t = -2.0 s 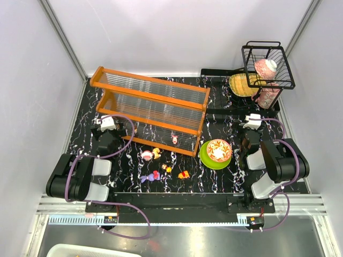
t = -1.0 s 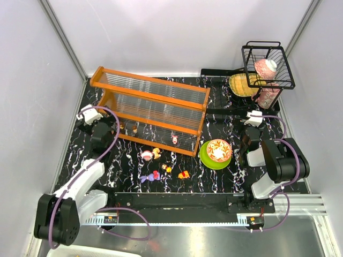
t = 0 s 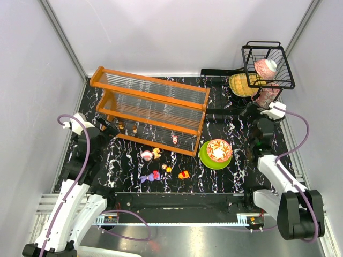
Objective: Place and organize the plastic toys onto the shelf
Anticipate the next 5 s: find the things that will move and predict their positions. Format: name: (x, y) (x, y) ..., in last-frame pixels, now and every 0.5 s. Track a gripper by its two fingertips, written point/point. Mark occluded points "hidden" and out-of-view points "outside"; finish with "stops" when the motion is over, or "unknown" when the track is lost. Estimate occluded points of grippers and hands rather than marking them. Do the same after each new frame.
robot's left gripper: (97, 135)/(112, 123) (97, 135)/(113, 124) (101, 138)/(117, 128) (104, 139)/(119, 129) (125, 149)/(141, 144) (130, 157)/(147, 153) (135, 154)/(153, 151) (137, 154)/(155, 152) stops
robot's right gripper: (251, 103)/(268, 111) (253, 96)/(271, 106) (179, 110)/(202, 101) (157, 164)/(169, 151) (165, 154)/(180, 145) (183, 146)/(200, 138) (187, 149)/(204, 141) (189, 149)/(206, 142) (188, 150)/(205, 142) stops

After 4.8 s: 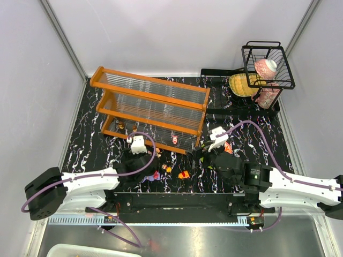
robot's left gripper: (138, 155)/(154, 153) (137, 156)/(153, 154) (137, 155)/(152, 154) (139, 155)/(152, 153) (139, 155)/(151, 154) (140, 155)/(151, 154) (139, 153)/(150, 152) (142, 149)/(153, 150) (143, 142)/(154, 142) (145, 138)/(156, 139) (146, 135)/(157, 137)
robot's right gripper: (186, 151)/(204, 143) (185, 152)/(203, 144) (184, 152)/(202, 144) (184, 152)/(202, 144) (184, 151)/(201, 144) (184, 152)/(201, 144) (184, 151)/(201, 144) (185, 150)/(203, 143) (188, 150)/(205, 143) (191, 151)/(208, 143) (193, 150)/(211, 143)

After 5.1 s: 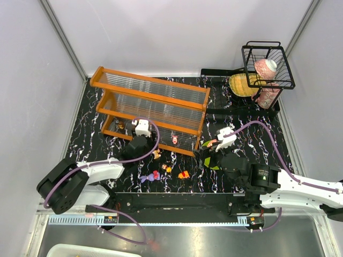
robot's left gripper: (146, 135)/(157, 136) (147, 134)/(158, 135) (147, 133)/(158, 134) (147, 133)/(158, 134) (147, 132)/(158, 133) (148, 132)/(158, 133) (146, 132)/(159, 134) (145, 132)/(160, 134) (142, 128)/(159, 130) (135, 144)/(152, 144) (129, 156)/(146, 153)
robot's right gripper: (194, 150)/(212, 143) (195, 149)/(213, 143) (196, 150)/(214, 144) (196, 150)/(214, 144) (195, 150)/(213, 144) (195, 150)/(213, 144) (195, 149)/(214, 143) (195, 149)/(214, 143) (195, 150)/(214, 143) (187, 156)/(206, 150) (183, 169)/(197, 163)

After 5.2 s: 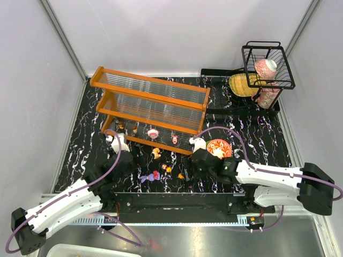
yellow bear toy with red shirt: (184, 175) (184, 175) (184, 175) (184, 175) (184, 175) hidden hidden hidden (172, 149) (173, 137) (173, 133)
robot's left gripper: (129, 158)/(146, 155) (129, 158)/(146, 155) (129, 157)/(146, 154) (129, 157)/(145, 154) (129, 158)/(145, 155) (128, 158)/(145, 155) (129, 158)/(145, 155) (128, 150)/(144, 150) (136, 142)/(152, 146) (145, 133)/(160, 142) (153, 134)/(167, 145)
robot's right gripper: (182, 173)/(195, 168) (177, 176)/(190, 171) (177, 175)/(190, 170) (178, 176)/(192, 171) (177, 177)/(191, 172) (178, 178)/(189, 173) (179, 177)/(188, 174) (172, 169)/(181, 166) (169, 149)/(176, 150) (171, 138)/(176, 142) (171, 133)/(175, 138)

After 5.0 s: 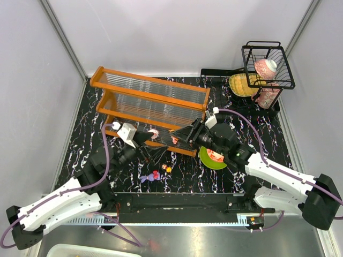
yellow bear toy with red shirt: (173, 133) (172, 132) (172, 132) (172, 132) (172, 132) (172, 132) (171, 132) (171, 132) (169, 131) (142, 123) (128, 114)
robot's left gripper: (154, 134)/(168, 145) (160, 133)/(174, 144) (162, 129)/(176, 139) (163, 128)/(177, 136) (164, 127)/(176, 135) (167, 128)/(177, 134) (171, 130)/(176, 134) (172, 131)/(176, 134) (171, 130)/(174, 132) (145, 124)/(150, 125) (127, 114)/(131, 115)
robot's right gripper: (171, 133)/(175, 138) (171, 132)/(174, 137) (170, 133)/(173, 138) (171, 133)/(173, 138) (171, 133)/(173, 137) (171, 132)/(174, 137) (171, 132)/(173, 137) (171, 132)/(173, 137) (173, 131)/(176, 139) (192, 121)/(201, 125) (204, 127)/(216, 129)

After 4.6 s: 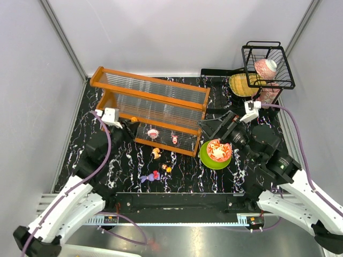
yellow bear toy with red shirt: (133, 120) (126, 112) (120, 104) (115, 101) hidden hidden hidden hidden hidden hidden (115, 106)
robot's left gripper: (134, 120)/(138, 121) (126, 111)/(130, 112) (119, 103)/(123, 104) (113, 102)/(117, 102) (114, 101)/(118, 102) (116, 103)/(120, 103) (118, 104)/(122, 105) (118, 104)/(122, 105) (117, 104)/(122, 105) (117, 106)/(123, 107) (115, 105)/(125, 107)
robot's right gripper: (198, 122)/(209, 125) (206, 127)/(219, 130) (209, 130)/(223, 131) (210, 130)/(224, 131) stops

